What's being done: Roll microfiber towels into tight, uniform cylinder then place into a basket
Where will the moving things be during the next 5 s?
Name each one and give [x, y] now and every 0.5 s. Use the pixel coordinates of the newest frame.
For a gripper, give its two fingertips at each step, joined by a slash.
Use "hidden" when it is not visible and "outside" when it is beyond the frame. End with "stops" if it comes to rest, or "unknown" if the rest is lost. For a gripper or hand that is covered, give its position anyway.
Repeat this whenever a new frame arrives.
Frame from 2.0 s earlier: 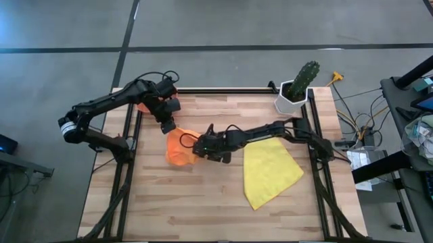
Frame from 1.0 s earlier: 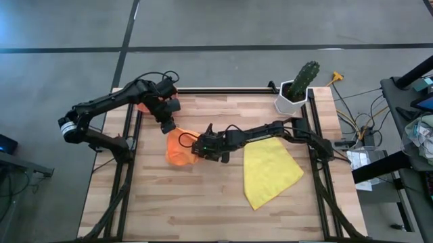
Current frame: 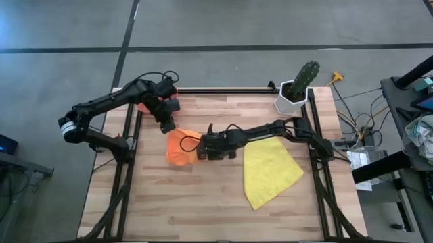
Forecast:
orange microfiber towel: [184, 146] [188, 135] [193, 123] [196, 108] [196, 100] [194, 122] [202, 164] [204, 167] [206, 148] [209, 144] [210, 144]
robot's left gripper: [173, 129]/[173, 129] [169, 125]/[169, 125] [160, 101]/[160, 101] [165, 82]/[165, 82] [167, 69]/[167, 69] [155, 115]/[155, 115] [142, 147]/[142, 147] [164, 130]/[164, 130] [187, 121]/[186, 125] [189, 136]/[185, 143] [196, 132]/[192, 140]
robot's right gripper: [210, 157]/[210, 157] [214, 138]/[214, 138] [228, 113]/[228, 113] [231, 105]/[231, 105] [236, 80]/[236, 80] [231, 135]/[231, 135] [228, 160]/[228, 160] [219, 144]/[219, 144] [215, 118]/[215, 118] [218, 120]/[218, 120] [218, 121]/[218, 121]

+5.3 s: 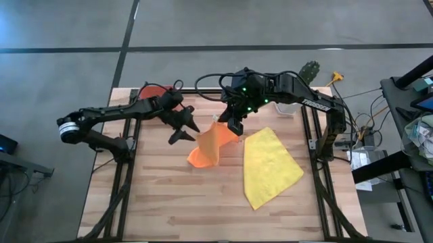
orange microfiber towel: [210, 144] [210, 146] [210, 146] [210, 146] [210, 146] [210, 145] [209, 142] [202, 121] [197, 99] [197, 132] [197, 147]
robot's left gripper: [199, 132]/[196, 140] [201, 136]/[197, 143] [199, 139]/[195, 146] [198, 141]/[195, 145] [196, 143]/[195, 145] [196, 145]/[195, 146] [184, 138]/[184, 138] [170, 95]/[170, 95] [158, 92]/[158, 92] [158, 145]/[158, 145] [157, 164]/[157, 164]
robot's right gripper: [218, 121]/[218, 121] [218, 123]/[218, 123] [218, 123]/[218, 123] [218, 123]/[218, 123] [218, 123]/[218, 123] [218, 122]/[218, 122] [218, 120]/[218, 120] [220, 85]/[220, 85] [227, 108]/[227, 108] [225, 156]/[225, 156] [225, 171]/[225, 171]

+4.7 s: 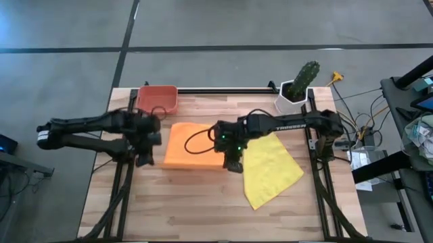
robot's left gripper: [153, 164]/[153, 164] [166, 150]/[166, 150] [168, 145]/[168, 145] [170, 138]/[170, 138] [173, 134]/[173, 134] [168, 129]/[168, 129] [171, 131]/[171, 131] [174, 132]/[174, 132] [173, 133]/[173, 133] [172, 129]/[173, 132] [171, 132]/[172, 137]
robot's right gripper: [224, 169]/[224, 169] [222, 153]/[222, 153] [224, 140]/[224, 140] [224, 138]/[224, 138] [226, 136]/[226, 136] [228, 135]/[228, 135] [225, 132]/[225, 132] [225, 132]/[225, 132] [225, 132]/[225, 132] [224, 133]/[226, 130] [222, 135]/[225, 129]

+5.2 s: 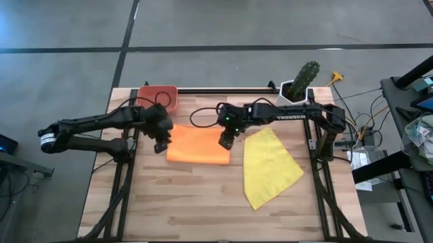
robot's left gripper: [170, 137]/[171, 141] [172, 146]/[172, 150] [171, 155]/[171, 160] [170, 156]/[169, 163] [170, 156]/[171, 164] [168, 166]/[169, 173] [176, 165]/[177, 172] [187, 170]/[191, 173] [211, 176]/[211, 176] [193, 163]/[193, 163] [177, 154]/[177, 154]
robot's right gripper: [220, 141]/[222, 135] [219, 149]/[222, 145] [234, 154]/[236, 149] [238, 151]/[240, 148] [237, 144]/[241, 140] [236, 141]/[241, 138] [231, 137]/[235, 135] [244, 117]/[248, 110] [249, 125]/[250, 118] [235, 132]/[237, 125] [205, 145]/[208, 138]

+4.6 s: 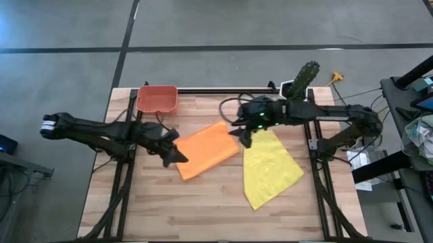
robot's left gripper: [188, 160]/[188, 160] [175, 153]/[175, 153] [163, 148]/[163, 148] [159, 145]/[159, 145] [156, 136]/[156, 136] [151, 131]/[151, 131] [153, 132]/[153, 132] [155, 133]/[155, 133] [154, 133]/[154, 133] [149, 138]/[149, 138] [160, 152]/[158, 156]
robot's right gripper: [228, 134]/[230, 126] [203, 146]/[205, 139] [185, 160]/[188, 152] [185, 175]/[187, 167] [185, 179]/[186, 171] [183, 181]/[183, 173] [184, 183]/[185, 175] [183, 183]/[184, 178] [183, 184]/[183, 184] [187, 170]/[187, 170] [188, 162]/[188, 162]

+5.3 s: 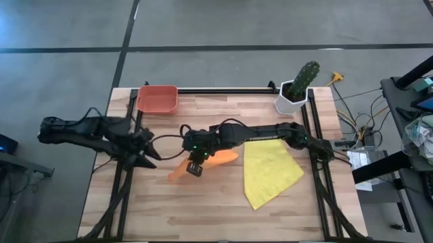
orange microfiber towel: [204, 157] [203, 155] [203, 154] [203, 153] [203, 151] [199, 146] [194, 141] [194, 132] [192, 117] [195, 136] [198, 164]
robot's left gripper: [164, 161]/[161, 168] [171, 163]/[169, 170] [172, 165]/[171, 173] [171, 168]/[171, 172] [170, 167]/[170, 167] [164, 158]/[164, 158] [169, 141]/[169, 141] [164, 125]/[164, 125] [167, 113]/[167, 113] [170, 172]/[170, 172] [172, 191]/[172, 191]
robot's right gripper: [190, 159]/[190, 159] [190, 152]/[190, 152] [191, 152]/[191, 152] [193, 149]/[193, 149] [195, 144]/[195, 144] [201, 139]/[201, 139] [203, 127]/[203, 127] [207, 114]/[207, 114] [210, 104]/[210, 104] [213, 161]/[213, 161] [219, 187]/[219, 187]

